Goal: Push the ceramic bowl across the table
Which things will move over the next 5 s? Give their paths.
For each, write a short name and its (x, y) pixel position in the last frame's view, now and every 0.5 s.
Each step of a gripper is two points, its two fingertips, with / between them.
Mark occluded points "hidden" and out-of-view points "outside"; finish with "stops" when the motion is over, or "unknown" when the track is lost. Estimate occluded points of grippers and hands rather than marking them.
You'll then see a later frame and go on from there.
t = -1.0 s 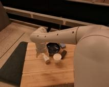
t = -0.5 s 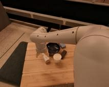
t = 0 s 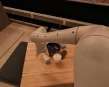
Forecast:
robot's right gripper: (38, 57)/(48, 56) (38, 57)/(48, 56) (38, 57)/(48, 56) (43, 51)/(53, 50) (45, 47)/(55, 46) (52, 51)/(61, 50) (52, 53)/(61, 52) (53, 54)/(62, 54) (53, 54)/(62, 53) (52, 53)/(60, 53) (52, 54)/(60, 54)

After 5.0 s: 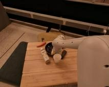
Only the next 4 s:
dark ceramic bowl: (52, 49) (52, 48) (53, 45) (54, 42) (54, 41) (54, 41) (54, 41) (53, 40) hidden
robot's right gripper: (52, 54)/(60, 54) (51, 56)/(59, 55) (51, 52)/(59, 50) (53, 43)/(60, 41) (54, 43)/(61, 41) (55, 48)/(62, 45) (54, 47)/(62, 45) (52, 47)/(59, 45) (52, 41)/(58, 37)

